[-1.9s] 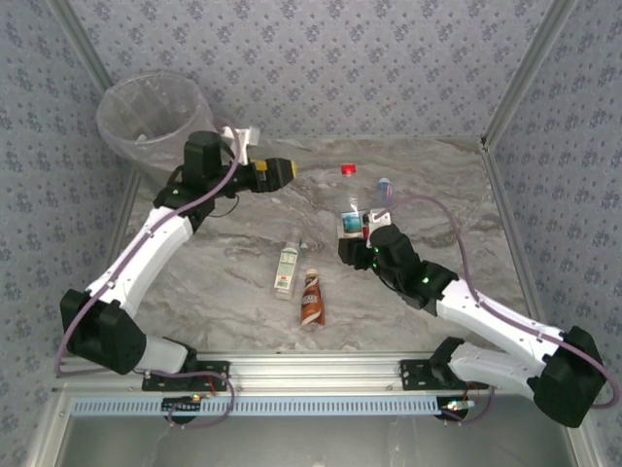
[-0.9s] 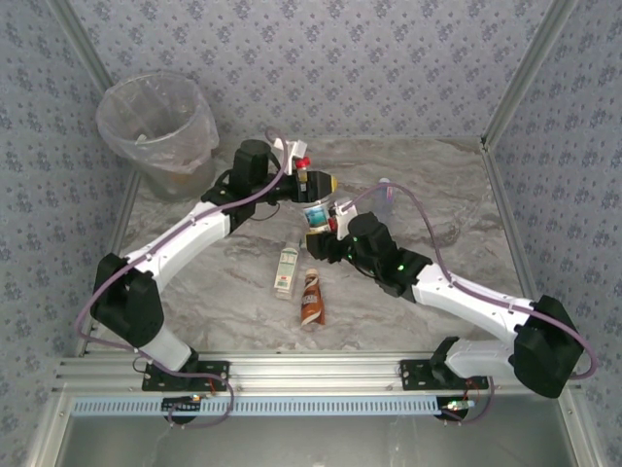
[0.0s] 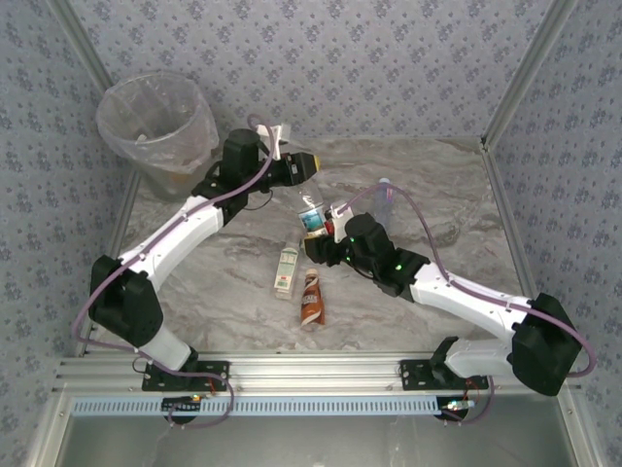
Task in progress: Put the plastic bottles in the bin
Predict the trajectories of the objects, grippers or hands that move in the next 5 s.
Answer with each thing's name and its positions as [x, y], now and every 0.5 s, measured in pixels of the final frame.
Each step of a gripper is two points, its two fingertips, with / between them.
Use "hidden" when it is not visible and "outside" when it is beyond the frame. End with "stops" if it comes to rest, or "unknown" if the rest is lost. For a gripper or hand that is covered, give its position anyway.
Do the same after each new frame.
clear bottle with red cap: [310, 210] [307, 210] [303, 211] [297, 208] [282, 187] [268, 161] [231, 105] [179, 63] [159, 83] [148, 107] [161, 132]
robot's left gripper: [308, 163]/[317, 162] [307, 162]/[315, 160] [300, 162]/[307, 160] [287, 161]/[295, 159] [274, 147]/[283, 146] [248, 99]/[260, 99] [198, 50]/[211, 47] [132, 2]/outside [122, 48]/[136, 48] [124, 49]/[139, 51] [133, 56]/[173, 62]
robot's right gripper: [307, 239]/[324, 231] [304, 240]/[326, 230] [303, 237]/[332, 223] [313, 235]/[344, 224] [330, 228]/[364, 222] [337, 225]/[372, 222] [338, 224]/[372, 222] [339, 225]/[373, 223] [342, 226]/[377, 225] stops

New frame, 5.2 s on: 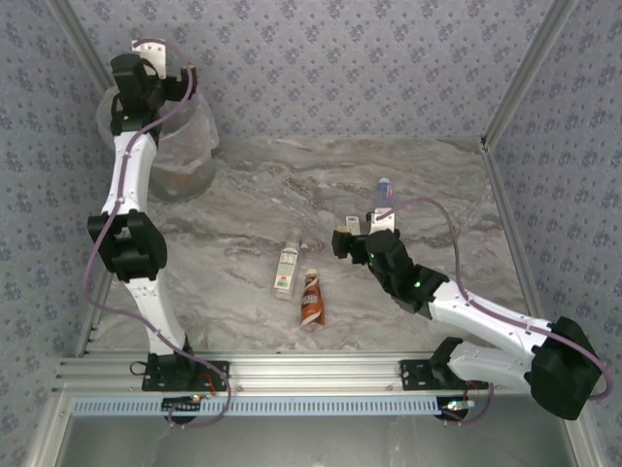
robot's left gripper: [147, 63]/[186, 68] [111, 69]/[152, 57] [137, 125]/[162, 119] [145, 126]/[156, 124] [147, 108]/[159, 106] [157, 125]/[171, 122] [156, 114]/[186, 105] [192, 122]/[228, 116] [225, 165]/[260, 162] [247, 208]/[280, 208] [274, 248]/[306, 253]
robot's right gripper: [340, 230]/[375, 229] [341, 230]/[376, 229] [342, 233]/[377, 231] [342, 233]/[377, 232] [343, 233]/[377, 232] [343, 234]/[377, 233] [342, 235]/[376, 235] [349, 234]/[384, 236] [360, 234]/[394, 239] stops

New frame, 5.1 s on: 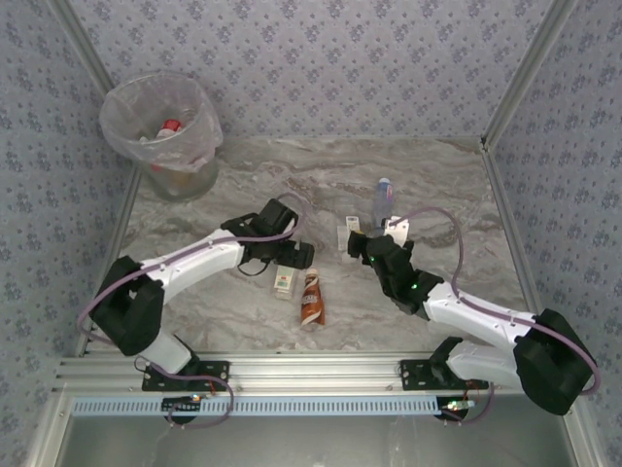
clear bottle with green and white label: [288, 267] [286, 266] [282, 260] [277, 249] [260, 225] [233, 191] [202, 156] [171, 122] [151, 98] [144, 88] [143, 85]
robot's left gripper: [274, 251]/[306, 257] [275, 263]/[300, 269] [275, 263]/[293, 267] [273, 244]/[291, 248] [256, 222]/[274, 224] [226, 192]/[245, 190] [199, 151]/[220, 147] [163, 116]/[183, 110] [136, 104]/[155, 97] [133, 85]/[153, 82] [133, 86]/[152, 83]
robot's right gripper: [359, 232]/[393, 238] [356, 232]/[390, 237] [354, 235]/[388, 238] [353, 234]/[387, 237] [348, 229]/[383, 232] [343, 225]/[378, 227] [341, 221]/[376, 224] [330, 225]/[364, 220] [330, 223]/[365, 218] [335, 221]/[370, 217] [340, 223]/[375, 220]

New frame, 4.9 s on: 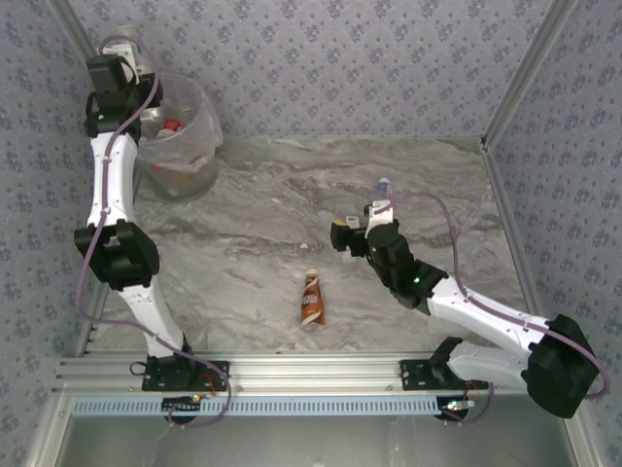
clear bottle with green and white label: [142, 84] [149, 92] [135, 104] [142, 111] [150, 118] stops
robot's left gripper: [131, 83]/[151, 80] [137, 93]/[156, 90] [122, 103]/[140, 101] [115, 103]/[147, 96] [115, 91]/[149, 77] [169, 85]/[201, 73] [199, 109]/[229, 98] [198, 139]/[226, 124] [203, 145]/[230, 129] [203, 147]/[230, 132] [226, 156]/[252, 143]
robot's right gripper: [338, 222]/[374, 219] [342, 224]/[377, 221] [345, 225]/[380, 224] [346, 225]/[381, 224] [352, 224]/[387, 224] [379, 223]/[413, 231] [372, 218]/[403, 225] [369, 213]/[394, 219] [369, 216]/[393, 221] [376, 222]/[391, 225] [373, 217]/[388, 219]

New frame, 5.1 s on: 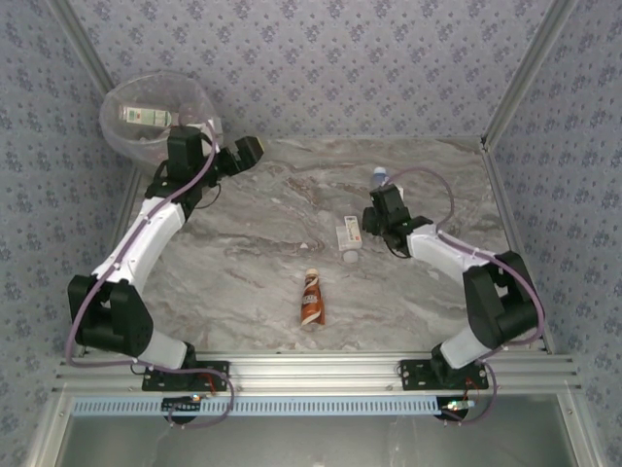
bluish bottle with white cap: [379, 197] [355, 193] [329, 193] [318, 193] [315, 194] [289, 183] [257, 168] [224, 153] [186, 124] [156, 101] [160, 105]
robot's left gripper: [234, 158]/[259, 146] [274, 161]/[294, 153] [295, 170]/[314, 161] [308, 175]/[325, 168] [312, 181]/[323, 177] [310, 179]/[321, 175] [269, 163]/[283, 158] [208, 129]/[224, 122] [150, 85]/[167, 77] [120, 77]/[138, 66] [127, 74]/[144, 62]
robot's right gripper: [370, 217]/[386, 219] [346, 216]/[361, 215] [320, 218]/[333, 215] [311, 218]/[324, 213] [306, 220]/[319, 215] [299, 224]/[323, 213] [316, 212]/[347, 201] [340, 209]/[374, 208] [349, 208]/[383, 210] [354, 210]/[388, 214] [358, 214]/[393, 219]

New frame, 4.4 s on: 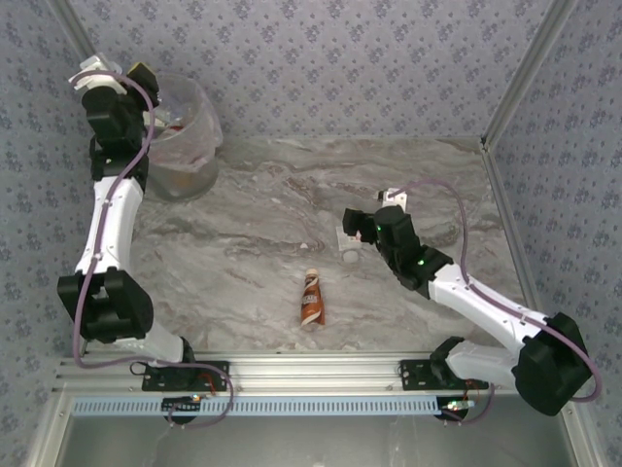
bluish bottle with white cap: [155, 100] [159, 104] [162, 108] [166, 110] [168, 111] hidden hidden [168, 112] stops
robot's left gripper: [120, 77]/[138, 66] [125, 75]/[142, 64] [139, 80]/[165, 64] [143, 72]/[170, 57] [163, 89]/[189, 72] [192, 86]/[222, 73] [196, 112]/[224, 99] [202, 127]/[229, 114] [206, 140]/[232, 125] [227, 153]/[253, 140] [247, 163]/[272, 151]
robot's right gripper: [353, 210]/[387, 214] [358, 212]/[392, 217] [360, 215]/[394, 220] [360, 215]/[394, 220] [360, 216]/[394, 221] [353, 231]/[386, 234] [342, 236]/[374, 238] [335, 239]/[366, 240] [333, 241]/[363, 241] [339, 243]/[360, 242] [340, 227]/[362, 227]

